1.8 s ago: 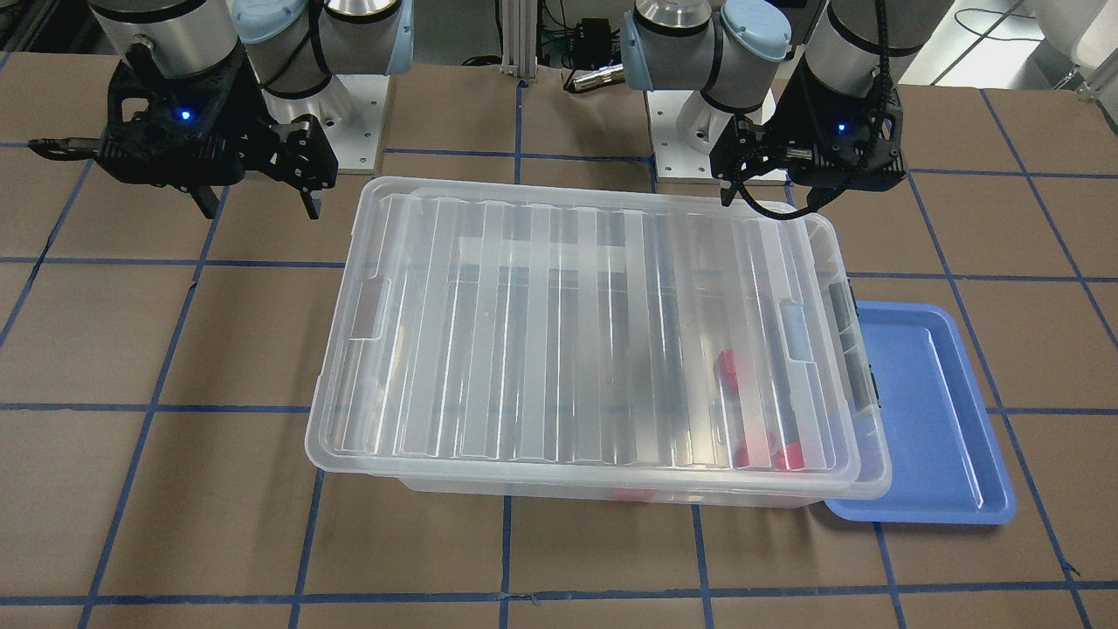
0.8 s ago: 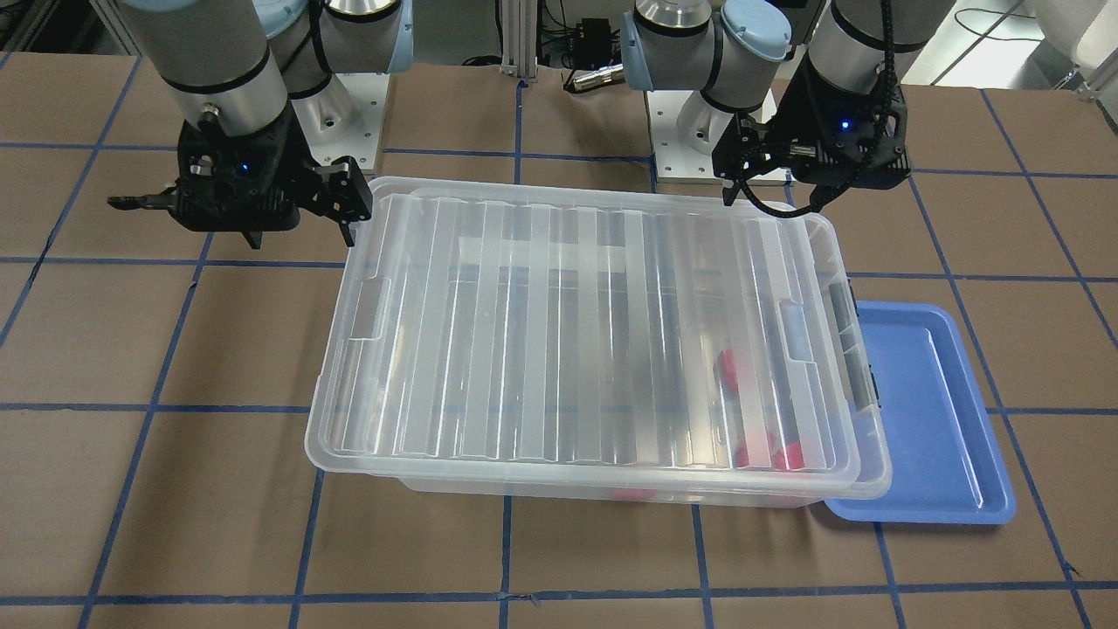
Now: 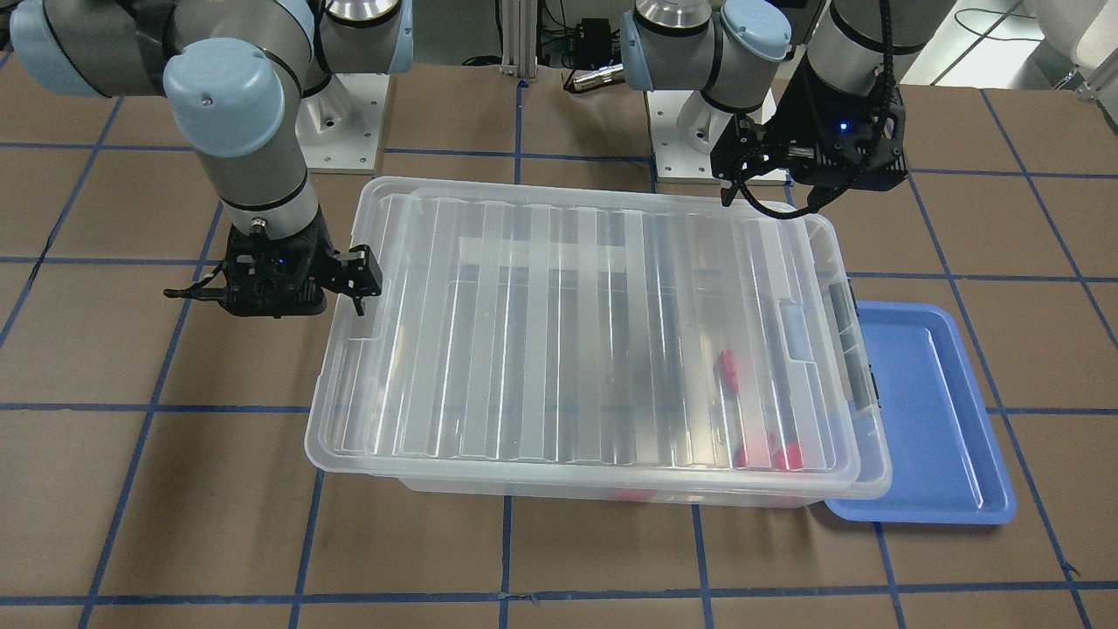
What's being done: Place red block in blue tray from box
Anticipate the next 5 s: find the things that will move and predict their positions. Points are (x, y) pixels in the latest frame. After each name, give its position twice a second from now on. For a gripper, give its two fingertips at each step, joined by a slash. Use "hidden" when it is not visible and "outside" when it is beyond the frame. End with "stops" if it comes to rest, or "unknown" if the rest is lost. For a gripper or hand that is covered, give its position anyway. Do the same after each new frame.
clear plastic box lid: (585, 328) (543, 326) (501, 323) (465, 321) (448, 318) (442, 317) stops
robot's left gripper: (805, 209)/(727, 202) (802, 209)/(724, 203) (818, 212)/(741, 208) (864, 230)/(789, 232) (864, 277)/(791, 280) (833, 316)/(774, 319) (808, 329)/(758, 332) (790, 342)/(742, 344) (773, 350)/(726, 351) (762, 358)/(717, 358) (753, 363)/(712, 363)
robot's right gripper: (356, 308)/(281, 310) (301, 311)/(224, 308) (260, 304)/(179, 299) (232, 298)/(149, 291) (216, 293)/(132, 285) (207, 291)/(122, 283) (203, 288)/(117, 280) (237, 262)/(147, 260) (273, 209)/(179, 215) stops

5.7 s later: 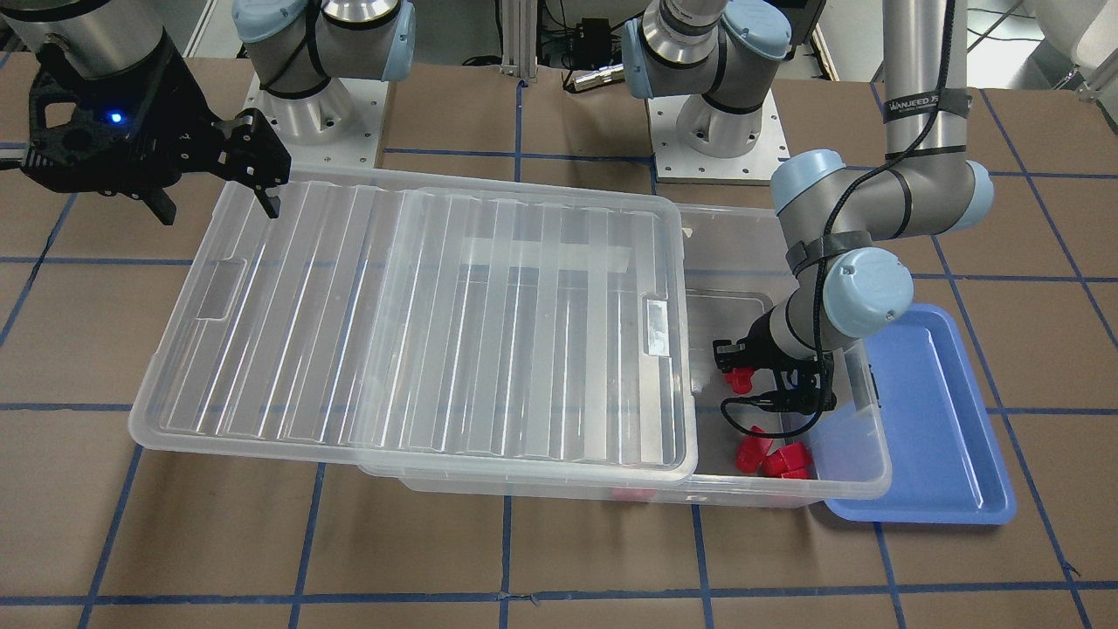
clear plastic box lid: (435, 316) (435, 316) (435, 316) (435, 316) (435, 316) (435, 316) (438, 317) (444, 318) (484, 321) (536, 325) (580, 328)
red block: (739, 372) (813, 357) (887, 342) (922, 353) (946, 371) (941, 393) (919, 413) (907, 425) stops
robot's left gripper: (745, 366)/(724, 366) (783, 359)/(760, 360) (874, 328)/(847, 331) (984, 329)/(958, 332) (980, 360)/(956, 361) (944, 380)/(922, 381) (923, 404)/(902, 404) (913, 418)/(892, 418) (916, 420)/(885, 420) (976, 413)/(915, 414) (1020, 384)/(946, 382)
robot's right gripper: (272, 211)/(176, 217) (272, 210)/(177, 216) (272, 210)/(177, 216) (274, 209)/(179, 215) (254, 213)/(159, 218) (155, 236)/(63, 243) (172, 280)/(91, 284) (188, 282)/(110, 287) (227, 292)/(151, 298) (292, 298)/(215, 306) (335, 302)/(260, 311)

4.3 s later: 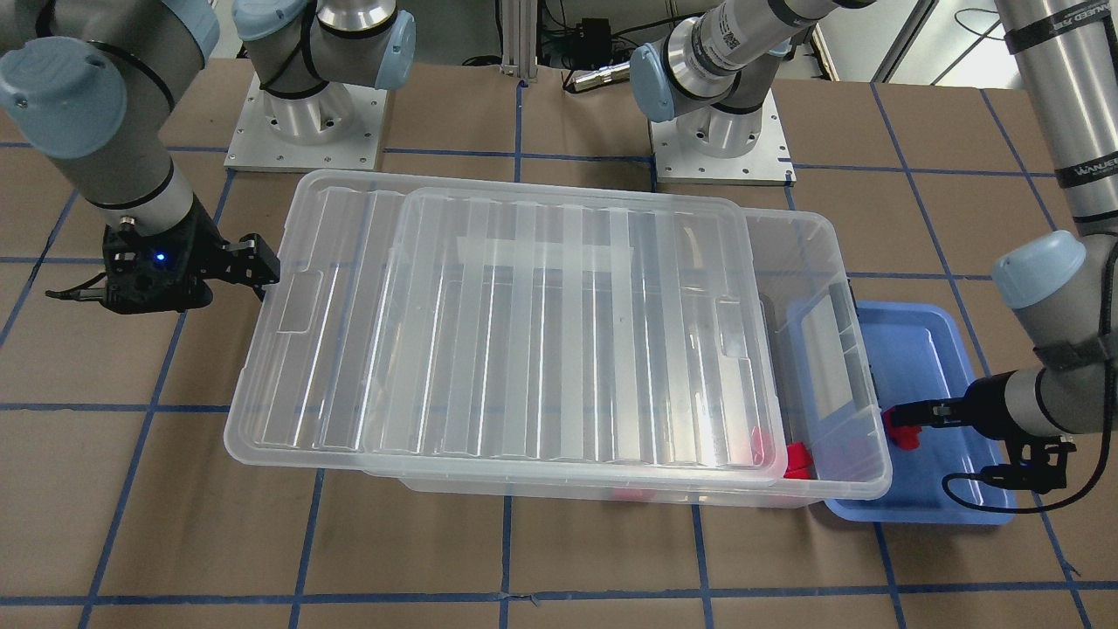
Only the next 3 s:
clear plastic box lid: (514, 323) (572, 328) (583, 328) stops
robot's left gripper: (948, 418)/(894, 419) (1017, 395)/(947, 395) (987, 361)/(905, 359) (883, 276)/(795, 274) (823, 246)/(738, 241) stops
robot's right gripper: (265, 297)/(188, 304) (324, 299)/(249, 308) (340, 306)/(265, 315) (322, 286)/(236, 293) (328, 205)/(231, 211) (325, 196)/(228, 201) (342, 200)/(248, 203)

